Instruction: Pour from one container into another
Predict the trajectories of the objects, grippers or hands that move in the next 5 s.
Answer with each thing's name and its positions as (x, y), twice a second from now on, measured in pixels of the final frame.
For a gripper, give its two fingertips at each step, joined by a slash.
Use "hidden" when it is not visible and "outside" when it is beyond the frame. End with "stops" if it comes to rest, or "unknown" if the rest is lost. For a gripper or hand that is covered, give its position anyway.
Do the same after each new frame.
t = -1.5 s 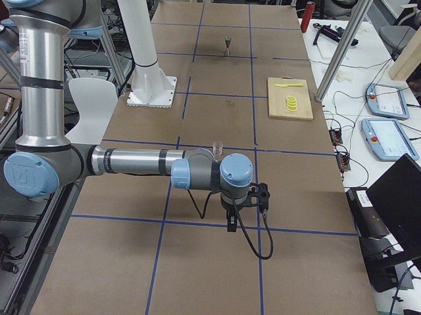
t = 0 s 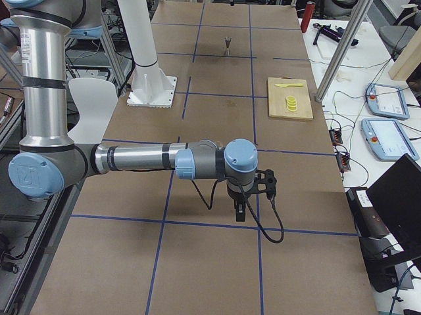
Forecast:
robot's left gripper: (235, 4)/(233, 9) (220, 22)/(219, 27) (213, 32)/(213, 38) (212, 38)/(214, 45) (218, 43)/(220, 49) (222, 44)/(223, 50) (223, 47)/(225, 54) (224, 47)/(226, 54) (226, 46)/(228, 52) stops
robot's right gripper: (238, 193)/(240, 217) (240, 184)/(242, 207) (242, 165)/(243, 187) (241, 152)/(241, 173) (233, 135)/(232, 155) (223, 126)/(220, 144) (217, 124)/(214, 142) (213, 116)/(209, 133) (212, 113)/(207, 129) stops

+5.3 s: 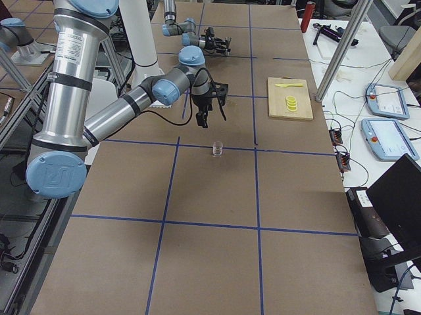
steel jigger: (228, 46) (228, 46) (229, 44) (231, 41) (233, 38) (234, 41) (234, 44) (235, 47) stops
robot's left gripper: (230, 47)/(231, 53) (231, 47)/(232, 53) (233, 49)/(233, 51) (236, 45)/(237, 46) (238, 42)/(239, 44) (238, 46)/(238, 48) (239, 52)/(239, 53) (239, 53)/(239, 55) stops
robot's right gripper: (210, 112)/(206, 128) (210, 112)/(206, 128) (210, 112)/(206, 128) (211, 111)/(207, 127) (209, 114)/(206, 130) (208, 115)/(206, 130) (209, 120)/(209, 134) (212, 131)/(213, 146) (215, 136)/(216, 150) (217, 139)/(219, 152) (218, 140)/(220, 153)

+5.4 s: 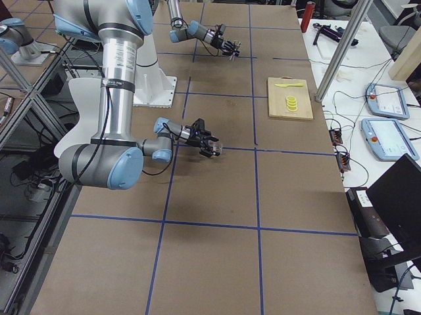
small clear glass cup: (218, 149) (218, 149) (218, 149) (218, 149) (218, 149) (217, 148) (218, 141) (224, 127) (230, 114) (234, 102) (234, 92)
steel jigger: (234, 50) (234, 50) (234, 50) (234, 50) (234, 50) (234, 50) (232, 52) (228, 57) (225, 62) (221, 67) (219, 71)
robot's left gripper: (239, 56)/(239, 57) (239, 56)/(239, 57) (239, 55)/(239, 57) (239, 56)/(239, 57) (239, 55)/(239, 57) (239, 56)/(239, 57) (239, 55)/(239, 57) (239, 58)/(238, 59) (232, 65)/(231, 67) (225, 74)/(224, 76) (221, 79)/(219, 81)
robot's right gripper: (219, 142)/(220, 155) (219, 143)/(220, 155) (219, 144)/(220, 155) (219, 144)/(220, 155) (219, 145)/(220, 155) (220, 146)/(221, 153) (219, 141)/(220, 149) (223, 128)/(225, 135) (232, 112)/(235, 118) (235, 96)/(239, 100) (235, 87)/(240, 89)

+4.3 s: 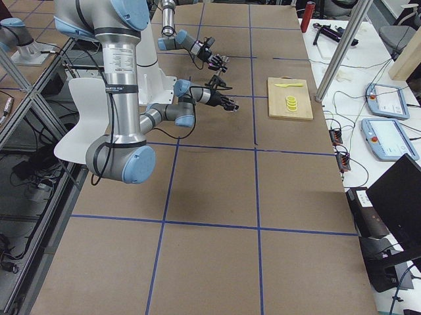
small clear glass cup: (234, 106) (234, 96) (234, 86) (233, 79) (232, 75) (230, 73) stops
steel jigger: (222, 65) (220, 69) (218, 73) (217, 76) (218, 77) (218, 79) stops
robot's left gripper: (227, 71)/(226, 73) (223, 77)/(222, 79) (221, 81)/(219, 83) (221, 82)/(218, 84) (221, 85)/(219, 86) (221, 86)/(219, 87) stops
robot's right gripper: (234, 104)/(238, 108) (235, 89)/(240, 92) (234, 83)/(240, 86) (233, 78)/(239, 79) (230, 74)/(237, 75) (229, 74)/(236, 74) (230, 75)/(237, 74) (229, 75)/(236, 73) (228, 75)/(235, 72) (228, 73)/(235, 69) (229, 74)/(236, 68)

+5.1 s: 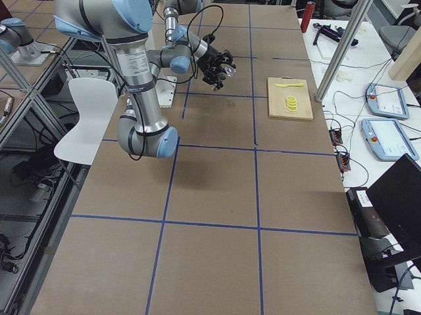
small clear glass cup: (230, 70) (230, 70) (230, 70) (230, 69) (229, 68) (229, 67) (228, 66) (228, 64) (230, 69) (233, 82) (236, 94)
steel jigger: (218, 81) (218, 81) (218, 81) (218, 81) (218, 81) (218, 81) (218, 81) (218, 81) (220, 78) (222, 72) (224, 66)
robot's left gripper: (222, 89)/(220, 90) (222, 89)/(220, 90) (222, 89)/(220, 90) (222, 89)/(220, 91) (222, 89)/(220, 91) (222, 89)/(220, 91) (222, 89)/(220, 91) (222, 89)/(220, 90) (223, 88)/(221, 89) (224, 85)/(221, 86) (227, 76)/(225, 77)
robot's right gripper: (229, 74)/(235, 68) (228, 74)/(234, 68) (229, 74)/(235, 67) (230, 73)/(236, 66) (230, 72)/(235, 65) (229, 71)/(234, 64) (228, 70)/(234, 63) (228, 67)/(233, 61) (230, 68)/(236, 64) (236, 77)/(241, 77) (237, 92)/(241, 96)

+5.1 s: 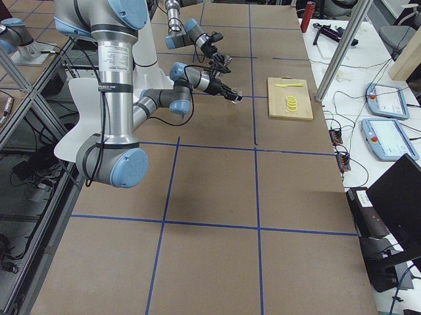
small clear glass cup: (237, 96) (237, 106) (237, 116) (237, 126) (238, 129) (239, 131) (240, 132) (240, 131) stops
steel jigger: (225, 64) (228, 55) (231, 47) (233, 38) (232, 39) (229, 42) (229, 42) (230, 39) (230, 37) (231, 35) (233, 33)
robot's left gripper: (228, 72)/(226, 74) (235, 57)/(234, 58) (239, 42)/(239, 44) (238, 42)/(239, 43) (237, 45)/(237, 47) (233, 47)/(234, 49) (233, 47)/(233, 49) (233, 47)/(233, 48) (233, 43)/(234, 44) (235, 38)/(236, 39) (236, 37)/(237, 38)
robot's right gripper: (238, 96)/(242, 100) (238, 104)/(241, 111) (238, 119)/(239, 127) (240, 124)/(240, 132) (241, 127)/(241, 136) stops

